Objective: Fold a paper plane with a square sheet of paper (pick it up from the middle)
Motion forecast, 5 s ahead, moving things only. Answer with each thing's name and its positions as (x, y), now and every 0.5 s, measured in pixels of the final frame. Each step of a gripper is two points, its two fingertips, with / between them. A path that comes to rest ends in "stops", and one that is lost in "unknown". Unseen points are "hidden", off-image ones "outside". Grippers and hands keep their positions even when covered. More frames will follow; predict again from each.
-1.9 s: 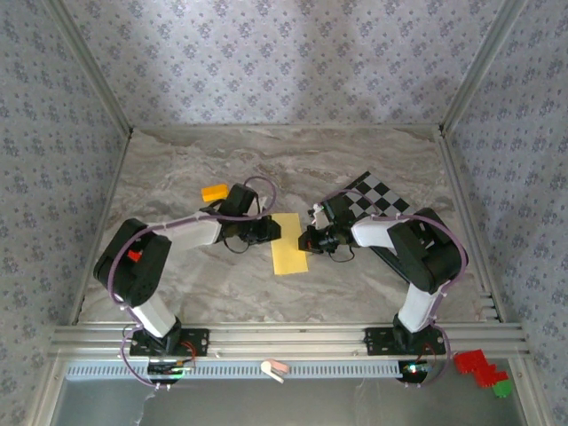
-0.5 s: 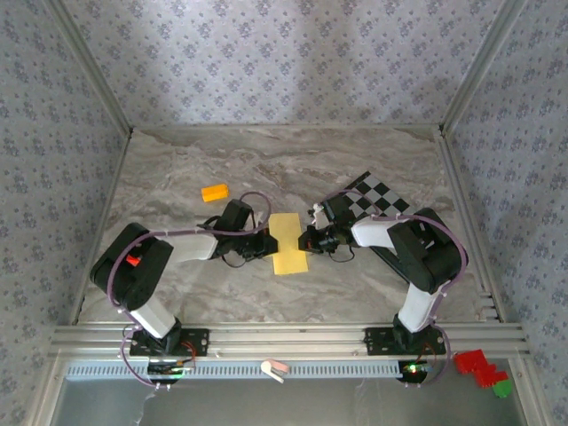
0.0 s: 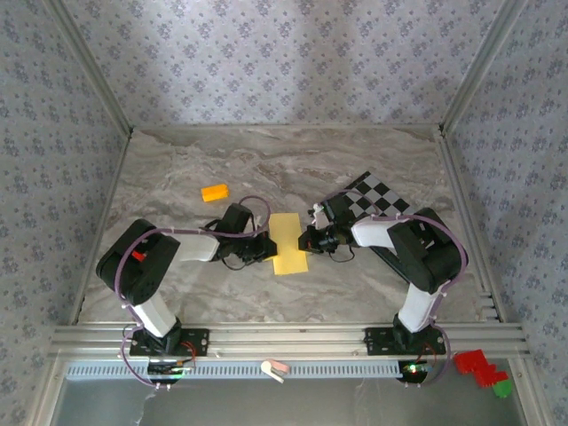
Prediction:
yellow folded paper: (288, 244) (288, 244) (288, 242) (291, 244) (294, 246) (295, 247) (295, 248) (294, 248) (295, 248) (296, 248) (300, 248)
robot's right gripper: (300, 249)/(300, 249) (300, 249)/(300, 249) (300, 249)/(300, 249) (301, 252)/(308, 253) (305, 254)/(310, 255) (306, 258)/(308, 258) (304, 260)/(306, 261) (304, 260)/(306, 261) (302, 258)/(307, 260) (297, 247)/(304, 249) (289, 238)/(294, 240)

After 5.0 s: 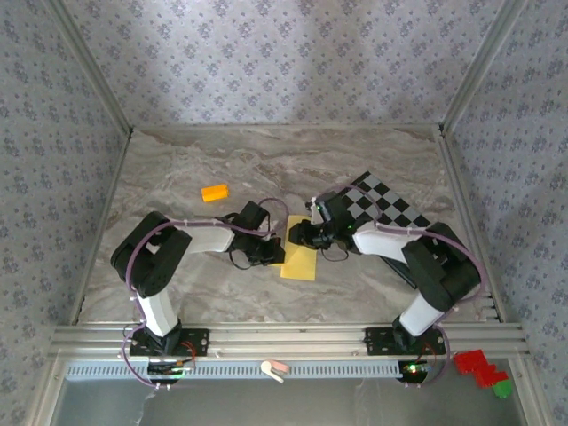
robot's right gripper: (289, 238)/(294, 240) (281, 240)/(284, 242) (286, 234)/(288, 235) (286, 229)/(288, 230) (289, 217)/(291, 218) (294, 210)/(296, 211) (286, 227)/(288, 228) (285, 233)/(287, 233) (284, 227)/(285, 228) (286, 218)/(287, 218) (302, 202)/(304, 203)

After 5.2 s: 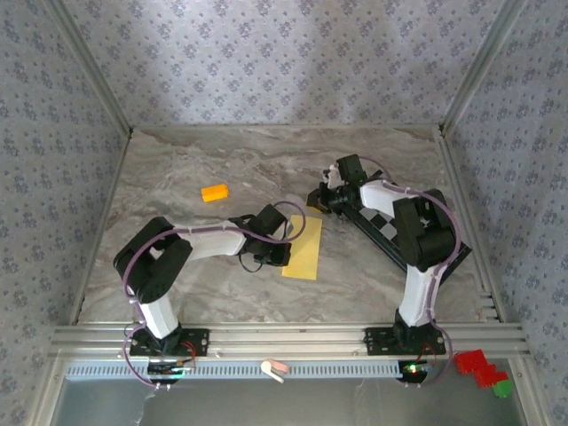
robot's left gripper: (283, 263)/(284, 263) (273, 263)/(275, 263) (264, 257)/(271, 257) (251, 254)/(258, 253) (252, 255)/(260, 254) (270, 257)/(275, 256) (281, 246)/(281, 246) (281, 250)/(281, 250) (278, 259)/(278, 259) (274, 270)/(275, 270) (272, 280)/(272, 280)
robot's right gripper: (306, 205)/(308, 206) (305, 217)/(307, 219) (292, 196)/(296, 199) (279, 225)/(281, 225) (280, 237)/(282, 237) stops

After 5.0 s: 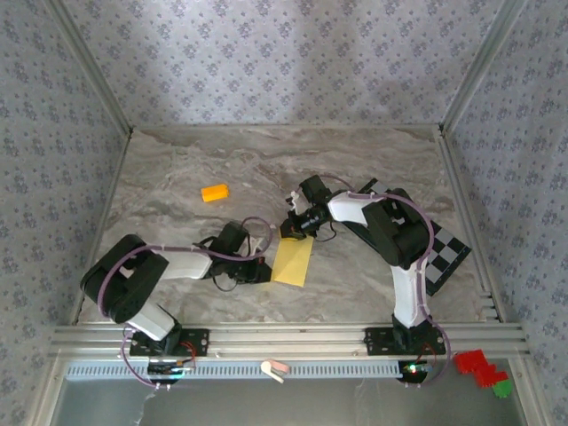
yellow folded paper: (293, 253) (280, 248) stops
robot's left gripper: (272, 280)/(272, 280) (252, 268)/(254, 268) (260, 248)/(262, 247) (271, 247)/(271, 247) (272, 246)/(272, 246) (272, 246)/(272, 246) (272, 246)/(272, 246) (272, 247)/(272, 247) (272, 247)/(272, 247) (267, 246)/(274, 245) (272, 265)/(287, 276)
robot's right gripper: (282, 238)/(282, 238) (265, 235)/(267, 235) (289, 228)/(299, 227) (284, 270)/(297, 269) (283, 272)/(295, 271) (279, 265)/(292, 265) (278, 259)/(290, 259) (281, 251)/(294, 251) (290, 244)/(296, 246) (294, 240)/(294, 240) (295, 239)/(295, 239)

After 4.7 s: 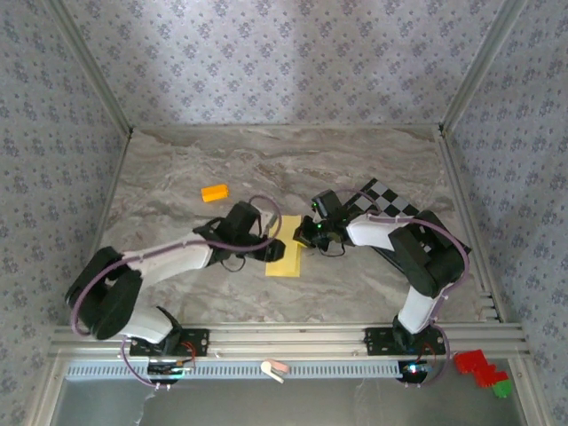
robot's left gripper: (269, 247)/(282, 250) (276, 269)/(291, 282) (284, 263)/(291, 269) (288, 266)/(288, 266) (290, 268)/(290, 268) (287, 259)/(287, 259) (280, 256)/(280, 256) stops
robot's right gripper: (295, 239)/(296, 239) (294, 241)/(294, 241) (294, 242)/(294, 242) (293, 239)/(299, 244) (293, 226)/(298, 229) (290, 232)/(294, 234) stops

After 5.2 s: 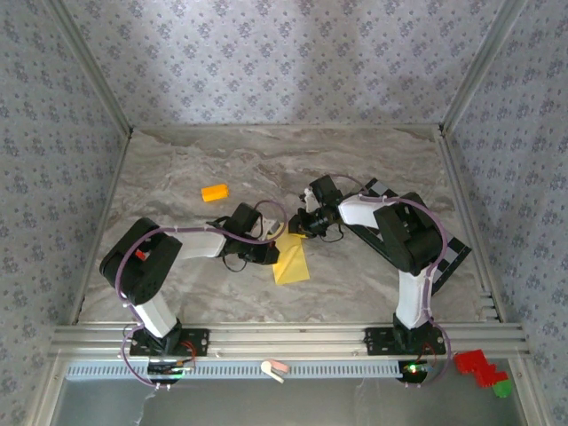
robot's right gripper: (289, 233)/(293, 234) (289, 233)/(293, 234) (289, 233)/(293, 234) (287, 232)/(293, 234) (289, 226)/(296, 228) (291, 262)/(292, 262) (274, 275)/(275, 275) (275, 277)/(275, 278) (275, 278)/(275, 278) (275, 285)/(275, 285) (288, 263)/(288, 263)

